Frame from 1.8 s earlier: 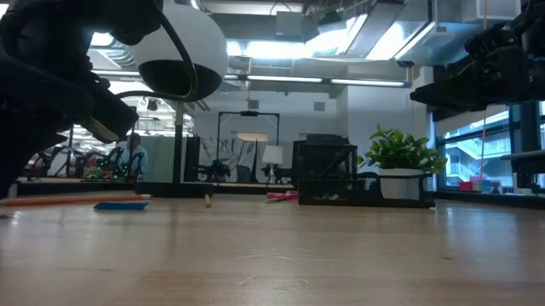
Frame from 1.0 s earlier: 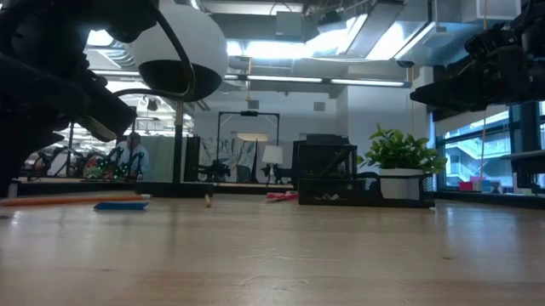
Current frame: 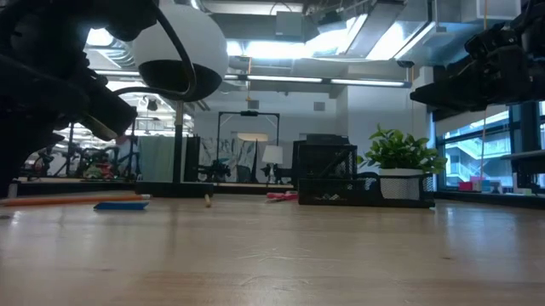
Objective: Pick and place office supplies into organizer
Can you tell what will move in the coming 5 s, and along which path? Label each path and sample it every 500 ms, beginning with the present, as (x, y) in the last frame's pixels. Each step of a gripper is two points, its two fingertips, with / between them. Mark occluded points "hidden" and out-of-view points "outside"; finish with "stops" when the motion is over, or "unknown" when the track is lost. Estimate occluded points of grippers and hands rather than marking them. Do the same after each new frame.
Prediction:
robot's left gripper: outside (4, 209)/(3, 212) (96, 172)/(99, 169) (53, 166)/(53, 164) (29, 183)/(24, 182) (18, 196)/(10, 197) (19, 196)/(12, 197) (41, 198)/(32, 201) (24, 200)/(9, 203) (6, 224)/outside (8, 228)/outside

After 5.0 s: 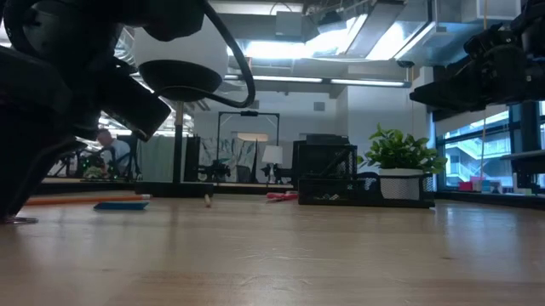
pink binder clip: (12, 218) (12, 218) hidden hidden hidden hidden hidden hidden hidden (339, 197) (339, 197)
robot's left gripper: (8, 228)/outside (7, 230)/outside (15, 220)/(7, 223) (139, 178)/(139, 179) (279, 154)/(283, 154) (339, 130)/(344, 128) (331, 174)/(336, 174) (328, 184)/(333, 185) (326, 183)/(334, 184) (329, 170)/(337, 171) (336, 129)/(344, 121)

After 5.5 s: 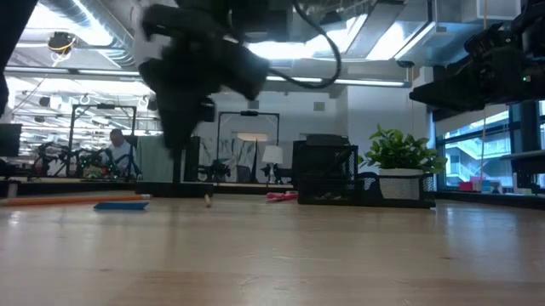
blue eraser: (121, 206) (121, 206) (121, 206) (121, 206) (121, 206) (121, 206) (121, 206) (125, 204) (131, 202) (203, 149) (291, 84)
robot's left gripper: (176, 158)/(170, 149) (152, 161)/(140, 160) (144, 162)/(132, 164) (139, 174)/(125, 177) (145, 181)/(134, 183) (134, 207)/(121, 211) (133, 209)/(121, 213) (131, 210)/(124, 213) (134, 208)/(128, 210) (205, 154)/(203, 152) (307, 77)/(311, 72)

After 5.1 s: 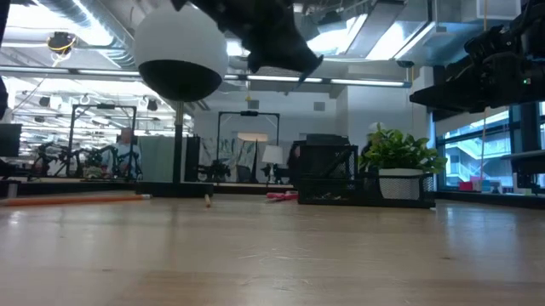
blue eraser: (309, 71) (327, 96) (331, 147) (323, 166) (322, 167) (319, 173) (313, 187) (313, 189) stops
robot's left gripper: (312, 71)/(316, 66) (330, 92)/(335, 89) (332, 147)/(336, 148) (328, 159)/(332, 160) (326, 161)/(330, 162) (323, 166)/(327, 168) (321, 171)/(326, 173) (324, 159)/(330, 161) (329, 104)/(334, 93) (212, 119)/(214, 87) (112, 156)/(122, 160)

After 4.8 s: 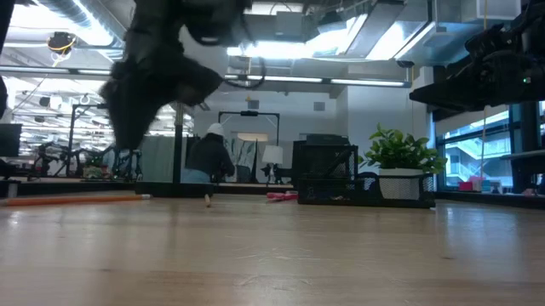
orange pencil: (75, 200) (75, 200) (76, 200) (79, 200) (83, 200) (111, 180) (235, 84) (313, 38) (319, 83) (318, 124) (318, 138)
robot's left gripper: (124, 151)/(135, 149) (99, 180)/(107, 186) (76, 206)/(82, 211) (82, 208)/(84, 211) (92, 204)/(93, 205) (103, 190)/(103, 190) (257, 84)/(258, 82) (313, 44)/(314, 42) (321, 86)/(322, 85) (321, 122)/(322, 122) (320, 142)/(320, 142)

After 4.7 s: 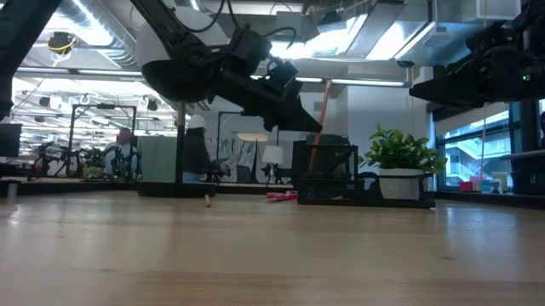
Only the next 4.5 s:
orange pencil: (318, 133) (318, 141) (329, 152) (336, 160) stops
robot's left gripper: (321, 130)/(321, 130) (317, 146)/(318, 146) (317, 146)/(319, 146) (317, 144)/(320, 143) (321, 96)/(325, 90) (317, 63)/(317, 46) (252, 131)/(262, 124) (224, 151)/(234, 148) (231, 150)/(240, 146) (231, 151)/(240, 147)

